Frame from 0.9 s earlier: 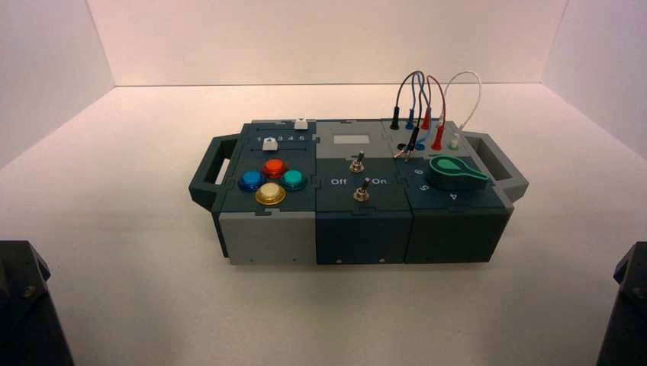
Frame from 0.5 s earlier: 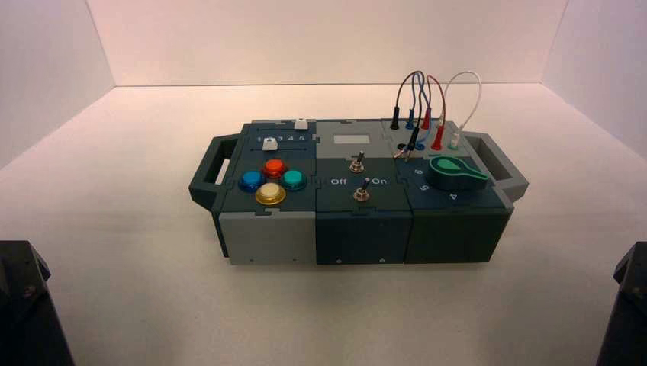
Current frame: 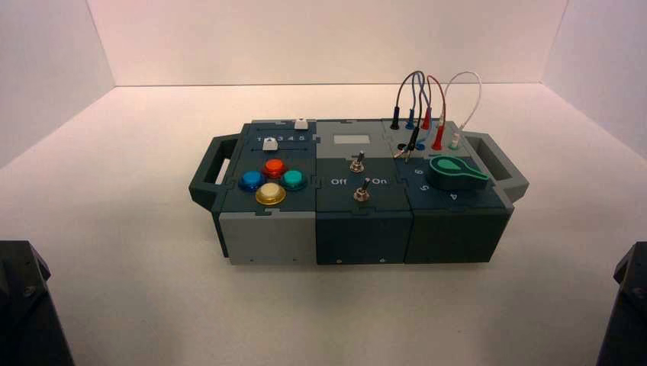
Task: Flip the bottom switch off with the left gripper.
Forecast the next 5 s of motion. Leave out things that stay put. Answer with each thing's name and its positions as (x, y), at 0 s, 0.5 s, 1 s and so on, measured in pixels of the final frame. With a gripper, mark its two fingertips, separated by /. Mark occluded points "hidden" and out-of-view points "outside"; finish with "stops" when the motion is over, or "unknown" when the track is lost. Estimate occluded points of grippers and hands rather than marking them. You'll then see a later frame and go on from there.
robot's left gripper: outside outside (210, 59)/(210, 59) (267, 88)/(267, 88) (326, 79)/(326, 79) (360, 110)/(360, 110) (388, 149)/(389, 149) (381, 174)/(381, 174) (385, 170)/(385, 170) (384, 182)/(385, 182) (370, 184)/(370, 184)
robot's right gripper: outside (577, 9)/(578, 9) (530, 80)/(531, 80) (523, 115)/(525, 115) (510, 139)/(512, 139) (503, 160)/(504, 160) (496, 168)/(497, 169) (494, 172)/(495, 172) (493, 172)/(494, 172) stops

